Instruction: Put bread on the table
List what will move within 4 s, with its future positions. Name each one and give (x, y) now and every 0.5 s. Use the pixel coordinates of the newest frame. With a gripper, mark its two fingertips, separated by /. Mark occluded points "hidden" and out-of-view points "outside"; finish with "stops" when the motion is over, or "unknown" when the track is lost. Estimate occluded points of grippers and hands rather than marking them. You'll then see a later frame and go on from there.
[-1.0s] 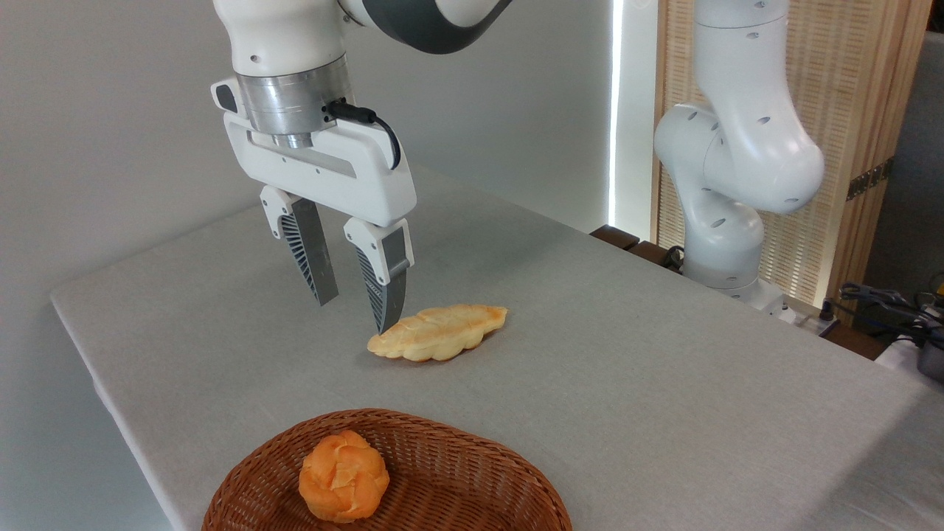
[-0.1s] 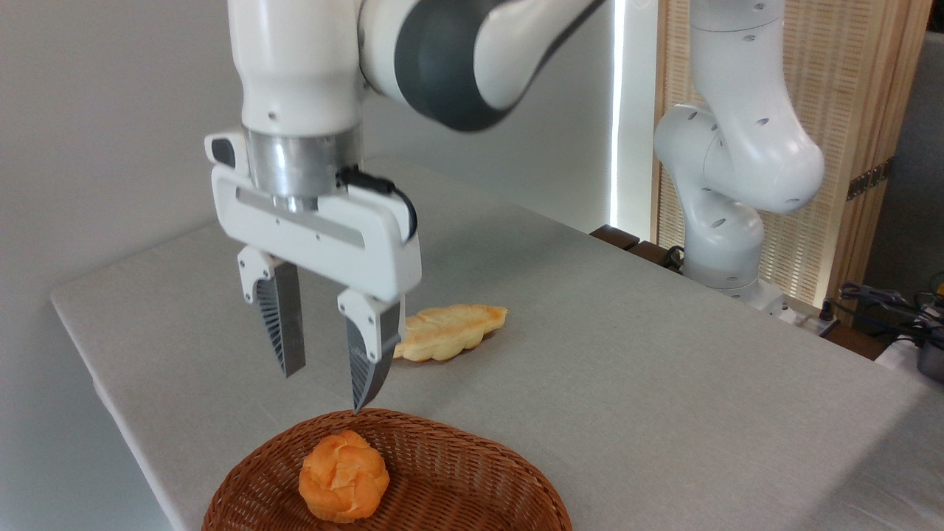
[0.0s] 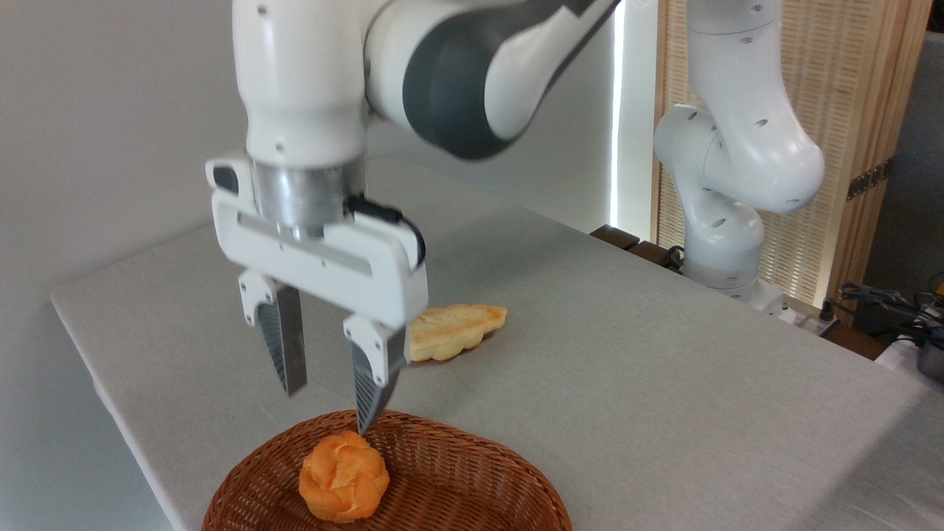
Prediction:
round orange bread roll: (344, 476) (343, 477) (339, 478) (338, 479) (343, 452) (350, 407) (358, 361) (398, 363) (400, 367)
robot gripper: (293, 394)/(364, 434) (309, 466)/(379, 493) (308, 474)/(375, 501) (312, 478)/(371, 503) (321, 448)/(371, 473) (332, 397)/(375, 421) (344, 345)/(379, 369) (386, 355)/(415, 378) (382, 354)/(420, 381)

